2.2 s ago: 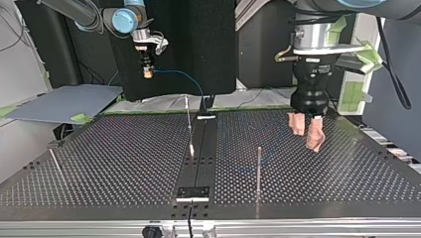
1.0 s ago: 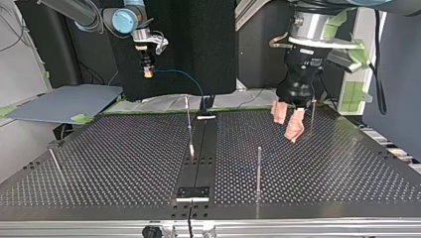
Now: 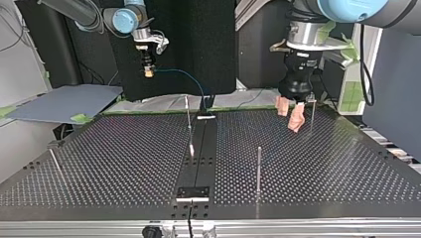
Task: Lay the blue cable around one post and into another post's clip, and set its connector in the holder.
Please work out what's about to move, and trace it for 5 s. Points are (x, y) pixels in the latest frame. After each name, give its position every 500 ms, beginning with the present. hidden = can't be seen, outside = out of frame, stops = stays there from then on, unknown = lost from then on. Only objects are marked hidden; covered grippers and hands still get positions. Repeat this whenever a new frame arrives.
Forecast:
robot's left gripper: (290, 110) (292, 110) (294, 110) (295, 110) (295, 110) (295, 110) (295, 110) (284, 102) (254, 86) (242, 62) (240, 39)

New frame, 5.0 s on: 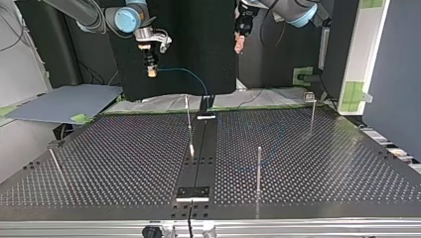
robot's left gripper: (240, 39) (232, 51) (234, 66) (237, 78) (222, 76) (208, 67) (204, 69) (202, 73) (201, 75) (195, 83) (196, 85)

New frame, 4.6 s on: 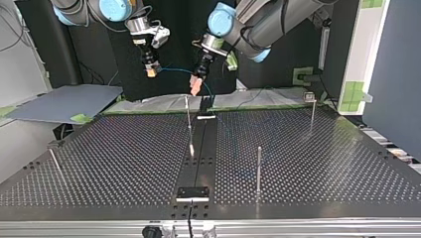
robot's left gripper: (196, 84) (196, 85) (196, 82) (200, 81) (201, 83) (200, 83) (200, 84) (200, 88) (200, 89) (201, 89) (200, 94)
robot's right gripper: (153, 71) (153, 71) (149, 72) (145, 74) (149, 75) (150, 74) (152, 79) (146, 88) (143, 89) (141, 92) (138, 92)

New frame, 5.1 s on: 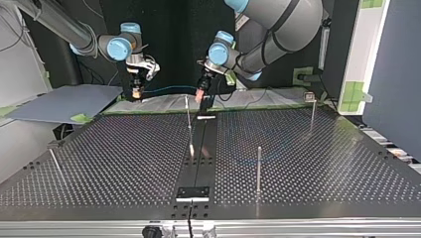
robot's left gripper: (200, 95) (201, 100) (203, 101) (202, 102) (203, 105) (202, 105) (204, 107) (205, 109) (205, 112) stops
robot's right gripper: (138, 92) (137, 93) (137, 93) (136, 95) (135, 96) (137, 96) (135, 98) (133, 100) (130, 104) (133, 105) (125, 114)

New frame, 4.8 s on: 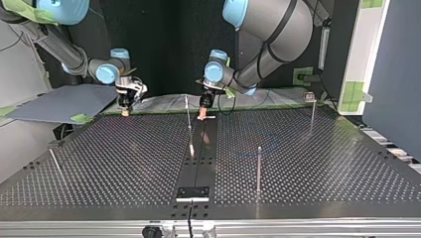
robot's left gripper: (203, 112) (202, 110) (206, 102) (204, 101) (200, 100) (202, 96) (198, 91) (193, 90) (191, 89) stops

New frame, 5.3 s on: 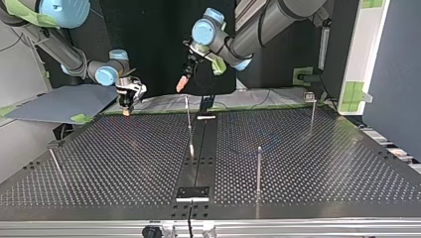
robot's left gripper: (184, 81) (181, 57) (193, 48) (212, 77) (231, 98) (275, 113) (299, 126) (281, 127) (271, 130) (274, 141) (277, 160)

